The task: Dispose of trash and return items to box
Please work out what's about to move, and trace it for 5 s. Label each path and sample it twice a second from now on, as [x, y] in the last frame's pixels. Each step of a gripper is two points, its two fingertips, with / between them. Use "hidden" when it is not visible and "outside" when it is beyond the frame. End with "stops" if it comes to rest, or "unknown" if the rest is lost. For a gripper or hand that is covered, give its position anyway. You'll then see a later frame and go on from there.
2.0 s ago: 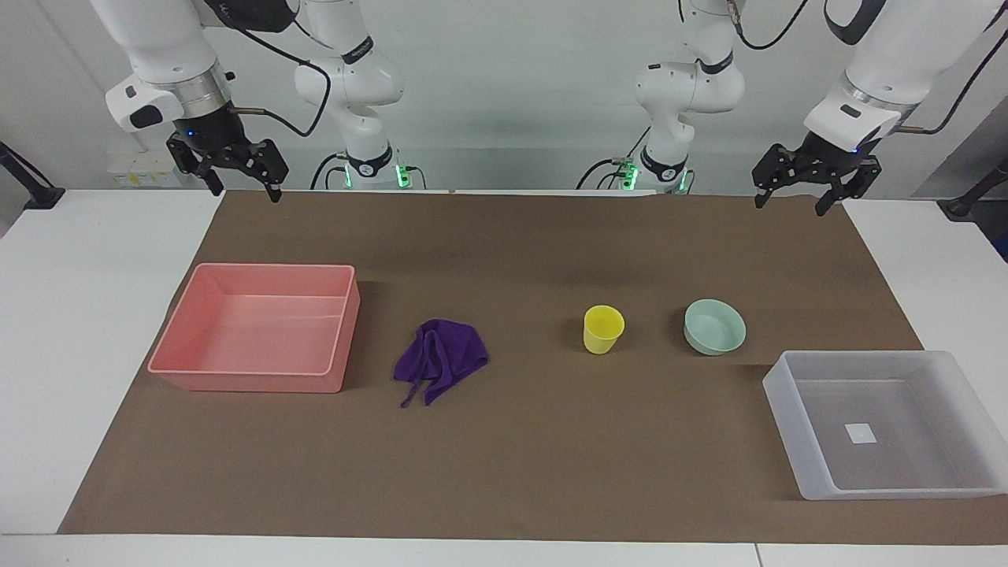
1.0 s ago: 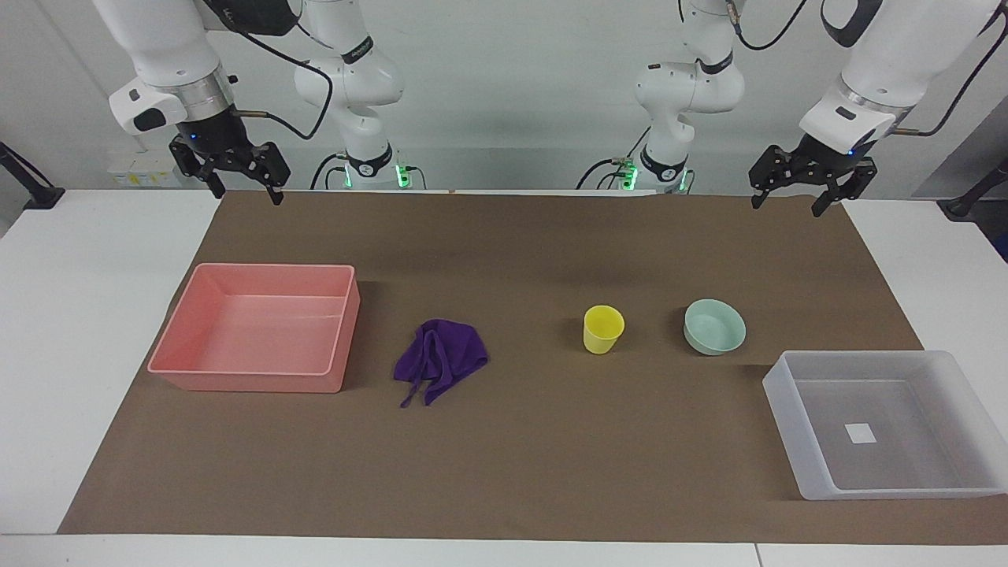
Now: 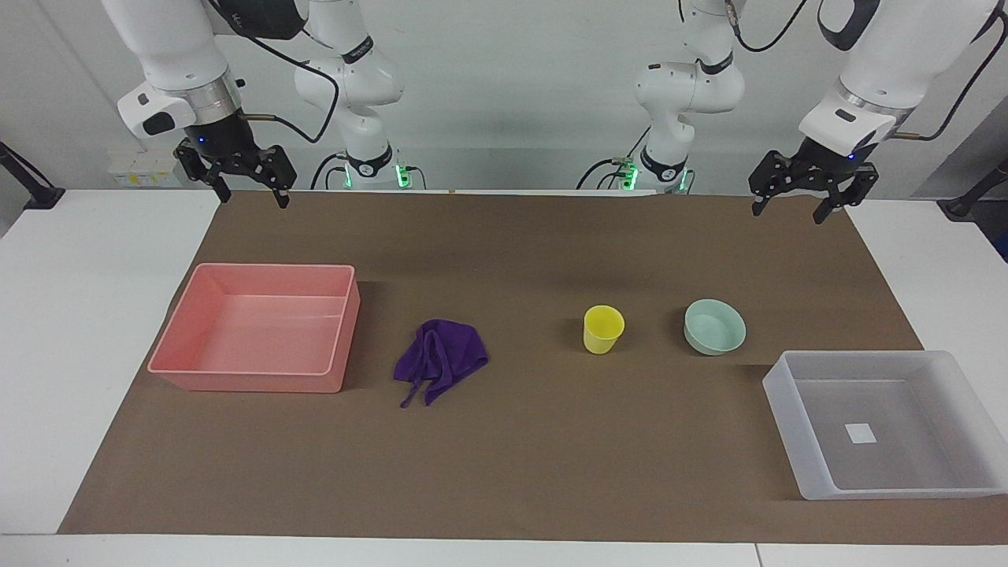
purple cloth: [441, 358] [441, 358] [441, 358] [441, 358] [441, 358] [442, 358] [444, 359] [408, 336] [343, 308] [290, 291] [277, 290]
mint green bowl: [715, 326] [715, 326] [715, 326] [715, 326] [715, 326] [714, 326] [712, 326] [736, 331] [797, 357] [868, 395] [882, 419]
robot's left gripper: [759, 215]/[816, 222] [754, 241]/[809, 247] [737, 284]/[787, 288] [725, 315]/[770, 317] [718, 324]/[762, 326] [727, 331]/[753, 331] [739, 333]/[740, 333] [769, 334]/[770, 334] [831, 354]/[832, 354] [902, 387]/[903, 387] [919, 418]/[920, 418]
robot's right gripper: [228, 199]/[283, 205] [231, 209]/[287, 213] [296, 275]/[350, 278] [366, 336]/[416, 335] [412, 362]/[457, 359] [419, 362]/[459, 358] [433, 358]/[440, 358] [401, 333]/[408, 333] [341, 307]/[349, 308] [285, 288]/[292, 289] [255, 287]/[262, 288]

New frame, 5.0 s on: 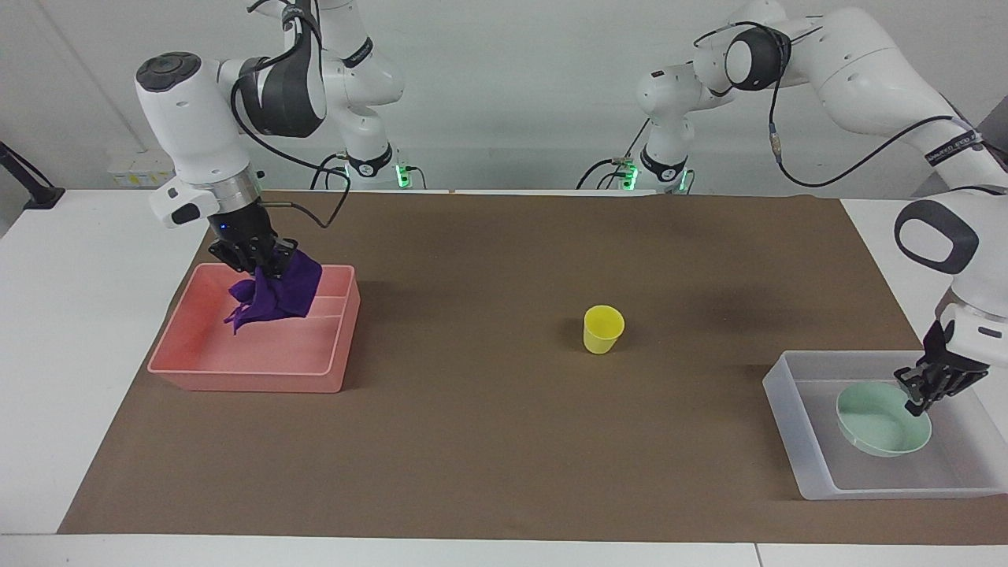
purple cloth: [277, 290] [258, 298] [263, 315] [272, 326] [279, 332] stops
yellow cup: [603, 329] [603, 329] [603, 329] [603, 329] [603, 329] [603, 329] [603, 329] [603, 329] [603, 329] [604, 329] [632, 334]
robot's left gripper: [919, 418]/[920, 418] [916, 419]/[917, 419] [906, 418]/[907, 418] [895, 413]/[896, 412] [897, 407]/[905, 405] [891, 399]/[930, 394] [779, 369]/[832, 374] [653, 346]/[697, 356] [612, 324]/[651, 335] [612, 334]/[619, 336] [642, 340]/[644, 340]
robot's right gripper: [255, 287]/[262, 288] [249, 292]/[256, 293] [253, 315]/[260, 315] [265, 325]/[272, 326] [250, 324]/[287, 327] [273, 318]/[317, 324] [270, 291]/[318, 298] [249, 246]/[301, 254] [238, 201]/[292, 207] [232, 197]/[287, 200] [224, 196]/[279, 199]

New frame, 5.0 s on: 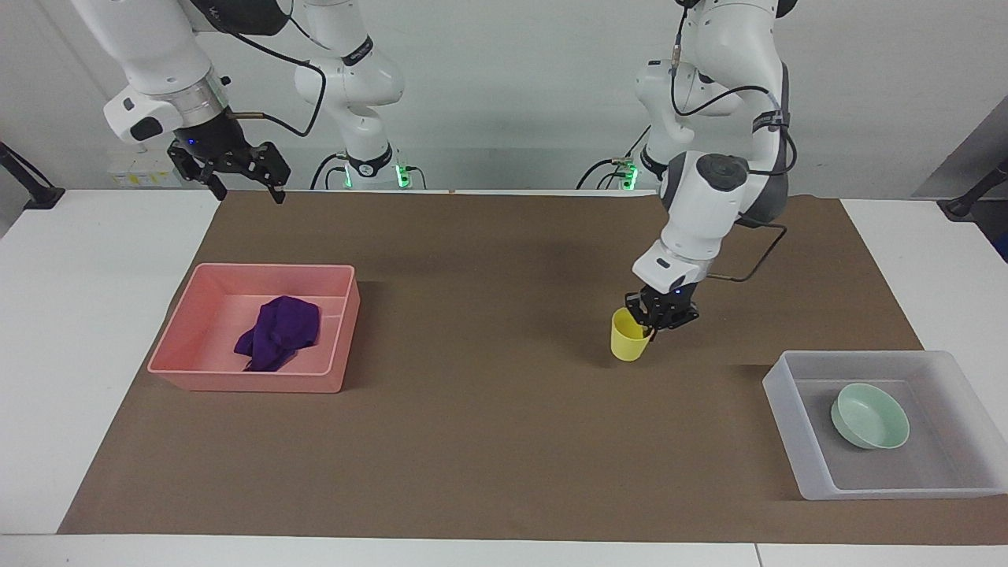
yellow cup: [632, 334] [737, 346] [846, 362] [898, 389] [900, 402] [891, 404] [876, 408] stops
robot's left gripper: [642, 340]/[644, 340] [750, 351]/[752, 351] [862, 362]/[863, 362] [922, 391]/[924, 391] [919, 403]/[921, 403] [904, 404]/[906, 404] [889, 403]/[914, 401] [874, 391]/[926, 391] [784, 339]/[839, 345] [754, 297]/[808, 304] [772, 243]/[831, 251]

